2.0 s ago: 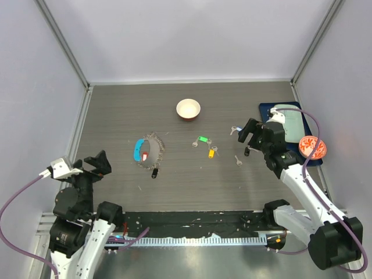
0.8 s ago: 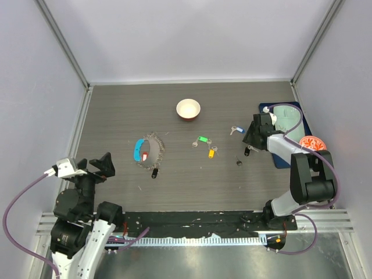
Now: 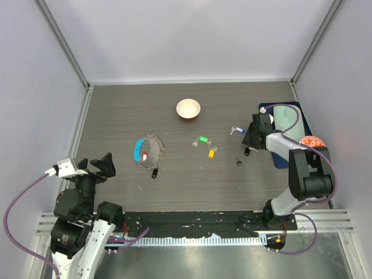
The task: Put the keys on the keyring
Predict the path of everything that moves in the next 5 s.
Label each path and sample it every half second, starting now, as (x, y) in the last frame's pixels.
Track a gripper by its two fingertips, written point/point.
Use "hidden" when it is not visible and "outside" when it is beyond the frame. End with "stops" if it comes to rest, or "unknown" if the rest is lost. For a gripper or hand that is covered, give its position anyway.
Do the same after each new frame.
key with black tag: (249, 150) (249, 150) (249, 150) (249, 150) (249, 150) (249, 150) hidden (210, 145) (200, 151) (196, 155) (192, 161)
robot's left gripper: (86, 158)/(109, 152) (87, 158)/(110, 152) (90, 157)/(113, 153) (91, 157)/(113, 153) (91, 157)/(113, 153) (91, 157)/(113, 153) (99, 154)/(122, 153) (132, 143)/(151, 149) (160, 129)/(173, 141) (182, 137)/(186, 147) (189, 151)/(190, 157)
robot's right gripper: (244, 143)/(250, 145) (244, 135)/(254, 136) (244, 141)/(251, 137) (245, 148)/(250, 144) (247, 148)/(250, 145) (247, 146)/(247, 146) (234, 135)/(234, 135) (212, 139)/(213, 139) (201, 144)/(201, 144) (196, 154)/(197, 154) (194, 157)/(194, 157)

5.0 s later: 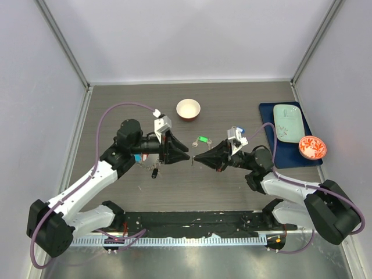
key with black tag: (192, 161) (192, 162) (191, 170) (189, 197) (188, 207) (188, 207) (189, 203) (192, 186) (194, 177) (193, 176) (191, 175)
robot's left gripper: (188, 150)/(190, 157) (192, 157)/(192, 159) (191, 160)/(191, 160) (181, 162)/(181, 162) (147, 141)/(163, 154) (121, 138)/(144, 145) (120, 139)/(143, 145) (122, 140)/(144, 146) stops
robot's right gripper: (194, 157)/(194, 157) (194, 157)/(194, 157) (193, 159)/(193, 158) (194, 156)/(195, 150) (185, 176)/(188, 171) (185, 204)/(189, 198) (184, 200)/(185, 199) (192, 177)/(192, 177) (189, 171)/(197, 166) (196, 182)/(204, 178) (179, 183)/(185, 179)

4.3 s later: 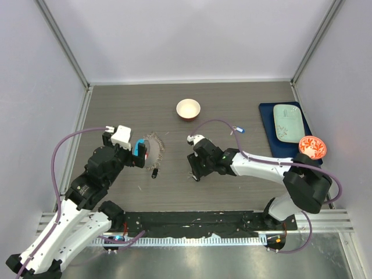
key with black tag: (194, 177) (192, 175) (190, 174) (187, 173) (187, 173) (187, 173) (185, 170) (183, 167) (181, 165) (183, 171) (186, 170)
robot's left gripper: (124, 141)/(146, 148) (124, 141)/(146, 148) (124, 141)/(146, 148) (126, 141)/(147, 149) (124, 141)/(145, 148) (124, 141)/(146, 148) (125, 141)/(146, 148) (125, 141)/(146, 148) (129, 141)/(149, 149) (140, 153)/(157, 156) (138, 155)/(156, 157)
robot's right gripper: (194, 174)/(202, 169) (188, 185)/(195, 181) (177, 174)/(183, 168) (190, 160)/(192, 153) (189, 168)/(188, 161) (187, 169)/(186, 164) (188, 169)/(187, 168) (189, 168)/(189, 168) (185, 162)/(185, 162) (193, 173)/(193, 173) (193, 171)/(194, 171)

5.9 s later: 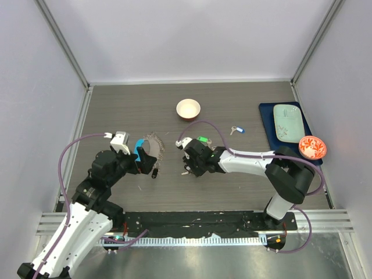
key with black tag: (187, 170) (187, 170) (189, 169) (191, 168) (189, 166) (191, 166) (201, 180) (201, 183) (193, 178) (186, 175) (184, 174)
robot's left gripper: (138, 155)/(155, 157) (138, 156)/(156, 158) (138, 156)/(156, 158) (149, 158)/(165, 161) (162, 159)/(177, 167) (172, 157)/(185, 171) (143, 143)/(163, 153) (126, 150)/(147, 159) (119, 152)/(141, 161) stops
robot's right gripper: (194, 172)/(196, 170) (192, 170)/(193, 169) (192, 170)/(193, 170) (189, 162)/(189, 161) (189, 162)/(189, 161) (188, 158)/(188, 157) (202, 175)/(202, 175) (198, 176)/(198, 176) (185, 169)/(186, 168) (182, 170)/(184, 168) (177, 160)/(180, 156)

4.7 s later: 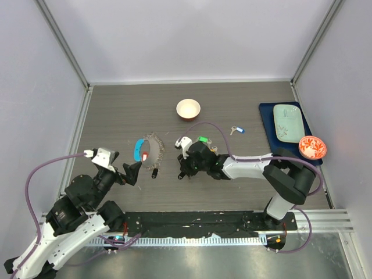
robot's left gripper: (119, 152)/(141, 161) (119, 152)/(141, 161) (121, 152)/(142, 158) (117, 152)/(139, 152) (132, 159)/(152, 155) (144, 156)/(164, 152) (156, 157)/(166, 154) (149, 165)/(156, 162) (137, 165)/(147, 160) (152, 160)/(158, 158) (152, 163)/(157, 160)
robot's right gripper: (181, 169)/(184, 166) (178, 160)/(181, 158) (181, 166)/(183, 163) (184, 169)/(187, 166) (192, 157)/(199, 152) (197, 158)/(213, 152) (199, 154)/(215, 149) stops

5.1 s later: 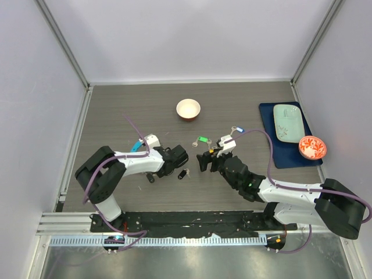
robot's left gripper: (150, 165)/(156, 161) (148, 164)/(152, 161) (150, 157)/(155, 154) (143, 160)/(150, 156) (118, 144)/(140, 137) (114, 149)/(137, 148) (111, 149)/(133, 146) (114, 150)/(135, 147) stops
robot's right gripper: (198, 155)/(214, 149) (197, 156)/(213, 149) (196, 156)/(212, 150) (189, 164)/(201, 155) (167, 165)/(176, 155) (156, 162)/(161, 156) (160, 156)/(164, 153) (157, 157)/(160, 156) (156, 157)/(157, 156) (155, 157)/(157, 156) (153, 159)/(155, 157)

